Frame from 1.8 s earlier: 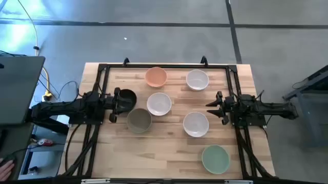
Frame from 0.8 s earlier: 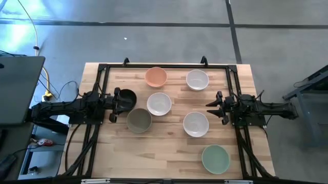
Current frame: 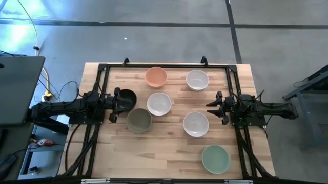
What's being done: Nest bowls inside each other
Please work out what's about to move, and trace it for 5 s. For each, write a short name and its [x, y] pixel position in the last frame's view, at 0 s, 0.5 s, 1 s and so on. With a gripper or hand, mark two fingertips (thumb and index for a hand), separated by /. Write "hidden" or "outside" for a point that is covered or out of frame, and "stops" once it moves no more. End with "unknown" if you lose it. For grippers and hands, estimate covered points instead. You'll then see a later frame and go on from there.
robot's left gripper: [132, 103]/[132, 109] [131, 94]/[132, 100] [132, 98]/[131, 103] [131, 96]/[130, 101] [131, 95]/[131, 99] [132, 97]/[131, 101] [130, 100]/[128, 104] [128, 93]/[127, 98] [136, 98]/[135, 103] [138, 88]/[138, 92] [124, 84]/[127, 88]
robot's right gripper: [206, 111]/[205, 106] [206, 111]/[205, 106] [206, 111]/[205, 106] [206, 111]/[205, 106] [206, 108]/[205, 104] [206, 105]/[205, 101] [211, 100]/[209, 97] [213, 101]/[211, 97] [213, 100]/[212, 95] [212, 96]/[212, 91] [202, 94]/[203, 89]

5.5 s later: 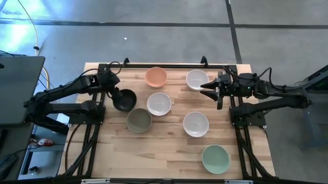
black bowl: [125, 100] [125, 100] [125, 100] [127, 99] [136, 95] [145, 92] [157, 99] [161, 101] stops
robot's left gripper: [115, 84]/[118, 88] [116, 89]/[119, 92] [118, 89]/[121, 92] [123, 93]/[123, 93] [126, 85]/[126, 85] [133, 79]/[133, 79] [150, 95]/[150, 95] [156, 94]/[156, 95] stops
robot's right gripper: [200, 91]/[200, 86] [200, 91]/[200, 86] [200, 91]/[200, 87] [200, 92]/[200, 87] [200, 92]/[200, 88] [200, 93]/[200, 88] [200, 94]/[201, 90] [201, 101]/[201, 97] stops

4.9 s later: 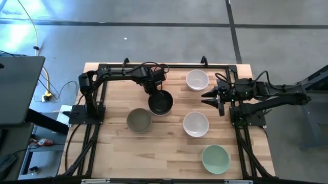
robot's left gripper: [154, 94]/[154, 94] [156, 98]/[156, 98] [158, 96]/[160, 98] [159, 97]/[160, 98] [155, 94]/[156, 95] [141, 96]/[141, 98] [135, 103]/[135, 109] [140, 107]/[140, 111] [141, 107]/[141, 108] [141, 107]/[142, 110] [137, 112]/[137, 112]

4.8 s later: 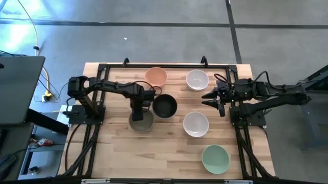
olive-gray bowl: [141, 120] [139, 118] [145, 108] [156, 102] [163, 105] [164, 106] stops
robot's left gripper: [138, 110]/[138, 112] [136, 110]/[136, 110] [142, 98]/[142, 98] [155, 94]/[155, 94] [160, 96]/[160, 96] [161, 96]/[161, 96] [161, 99]/[161, 99] [160, 99]/[160, 100] [162, 95]/[162, 96] [161, 99]/[162, 100] [161, 98]/[163, 102]

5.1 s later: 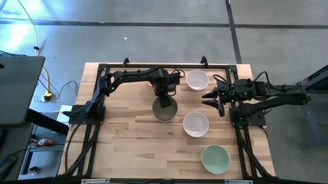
robot's left gripper: [161, 98]/[163, 102] [161, 99]/[164, 104] [161, 95]/[164, 100] [161, 93]/[163, 99] [162, 95]/[162, 96] [162, 95]/[162, 96] stops

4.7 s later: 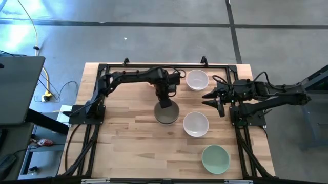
human hand: outside outside outside outside outside outside [131, 179]/[126, 175] [134, 177]/[128, 172] [135, 175]/[130, 170] stops
robot's left gripper: [163, 99]/[164, 100] [163, 98]/[163, 98] [163, 98]/[164, 99] [165, 95]/[166, 98] [157, 77]/[159, 81] [146, 64]/[149, 67] [143, 63]/[147, 66] [146, 70]/[149, 73] [149, 68]/[152, 71] [150, 67]/[151, 70] [150, 70]/[152, 73]
robot's right gripper: [202, 102]/[202, 98] [202, 102]/[202, 98] [202, 102]/[202, 98] [202, 102]/[202, 98] [202, 101]/[202, 96] [201, 97]/[202, 93] [201, 94]/[202, 90] [201, 94]/[202, 90] [201, 91]/[203, 87] [201, 89]/[202, 85] [196, 92]/[197, 88]

